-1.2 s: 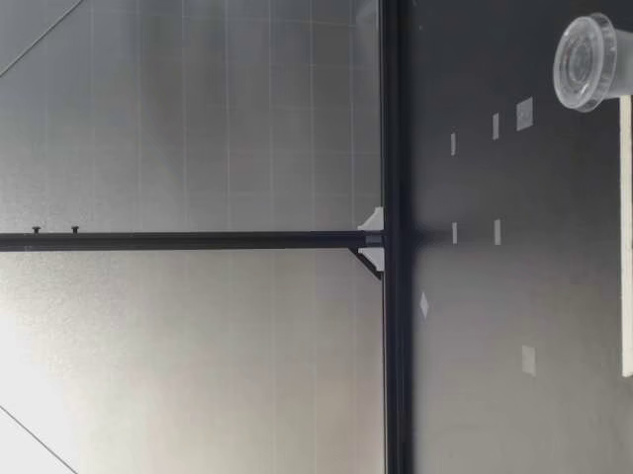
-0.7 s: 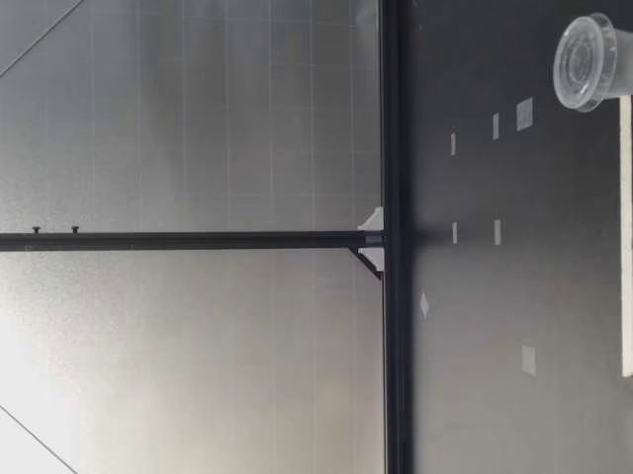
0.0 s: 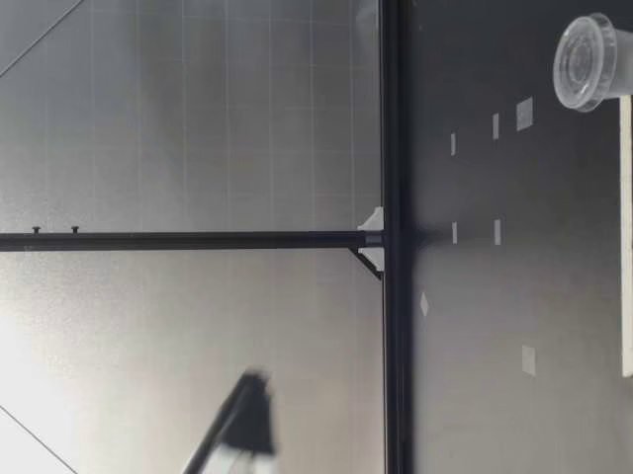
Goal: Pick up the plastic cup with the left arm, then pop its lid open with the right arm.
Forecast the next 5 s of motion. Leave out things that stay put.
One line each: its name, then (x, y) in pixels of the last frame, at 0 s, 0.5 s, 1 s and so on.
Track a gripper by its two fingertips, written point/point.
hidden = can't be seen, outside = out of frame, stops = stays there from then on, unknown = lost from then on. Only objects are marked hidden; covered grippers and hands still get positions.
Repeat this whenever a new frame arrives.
translucent plastic cup: (605, 63) (605, 63) (605, 63) (605, 63) (604, 64) (601, 65) (610, 51) (607, 53) (600, 51) (470, 106) (296, 181)
clear plastic lid: (585, 62) (585, 62) (585, 62) (585, 62) (585, 59) (587, 53) (600, 27) (598, 28) (593, 27) (459, 85) (278, 167)
left gripper: (249, 373)/(261, 375) (412, 250)/(444, 250) (534, 174)/(584, 162) (573, 130)/(629, 107) (591, 110)/(631, 87) (601, 101)/(631, 76) (613, 87)/(631, 65) (610, 82)/(631, 61) (603, 81)/(631, 61) (480, 129)/(509, 114) (319, 189)/(341, 180)
right gripper: outside outside (505, 24)/(525, 18) (535, 30)/(555, 25) (565, 30)/(586, 23) (583, 26)/(602, 19) (587, 25)/(608, 19) (587, 25)/(608, 19) (587, 25)/(608, 18) outside outside

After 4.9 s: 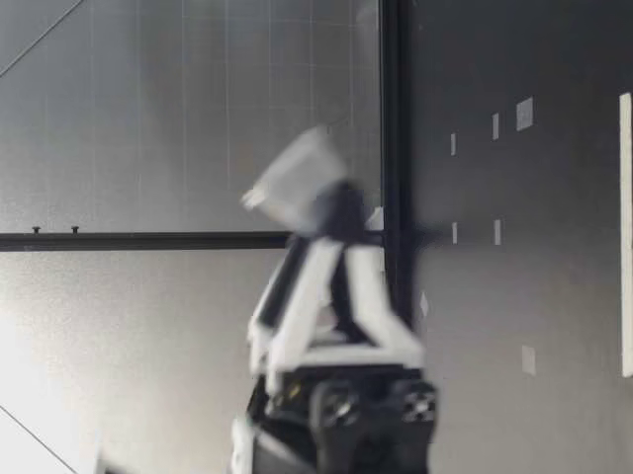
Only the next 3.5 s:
translucent plastic cup: (300, 182) (282, 179) (264, 177) (261, 173) (272, 169) stops
clear plastic lid: (283, 166) (259, 169) (234, 172) (287, 143) (463, 99) (576, 102) stops
left gripper: (321, 192)/(344, 183) (308, 180)/(327, 171) (295, 168)/(311, 158) (294, 159)/(308, 150) (304, 157)/(319, 148) (304, 156)/(320, 147) (305, 154)/(321, 145) (308, 153)/(325, 144)
right gripper: outside outside outside (111, 89)/(222, 121) (125, 61)/(197, 92) (167, 44)/(204, 72) (209, 63)/(224, 70) (222, 69)/(232, 69)

